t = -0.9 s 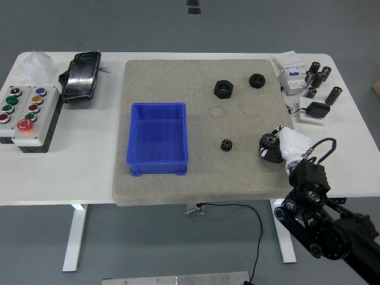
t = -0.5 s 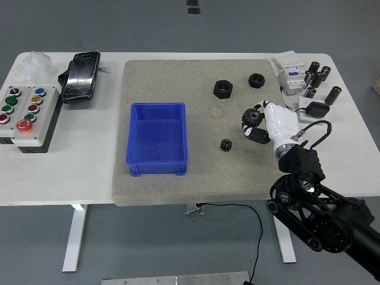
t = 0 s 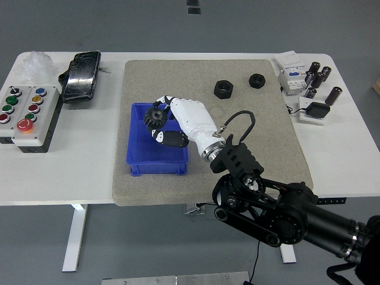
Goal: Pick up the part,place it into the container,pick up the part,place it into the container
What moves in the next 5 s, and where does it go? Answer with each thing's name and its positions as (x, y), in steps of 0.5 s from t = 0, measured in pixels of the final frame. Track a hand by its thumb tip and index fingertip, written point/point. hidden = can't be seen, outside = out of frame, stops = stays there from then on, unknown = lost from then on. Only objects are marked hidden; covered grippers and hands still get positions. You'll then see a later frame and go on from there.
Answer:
large black gear: (155, 118) (148, 137) (151, 132) (145, 122) stops
small black gear: hidden (226, 145) hidden (226, 145) (226, 145) (226, 144) (224, 134) (172, 123) (172, 146) (176, 149) (176, 149)
white and black robot hand: (153, 132)/(154, 105) (146, 151)/(145, 125) (160, 147)/(160, 113) (194, 131)/(203, 98) (207, 143)/(215, 120) (217, 149)/(223, 134) (219, 139)/(222, 127) (168, 130)/(169, 116) (154, 135)/(155, 108) (184, 111)/(191, 86) (246, 93)/(251, 83)

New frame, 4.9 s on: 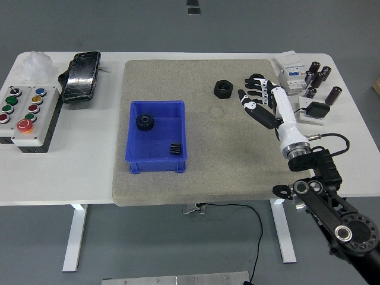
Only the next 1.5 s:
white and black robot hand: (240, 91)/(245, 81) (271, 100)/(276, 91) (299, 105)/(303, 97) (312, 99)/(318, 90)

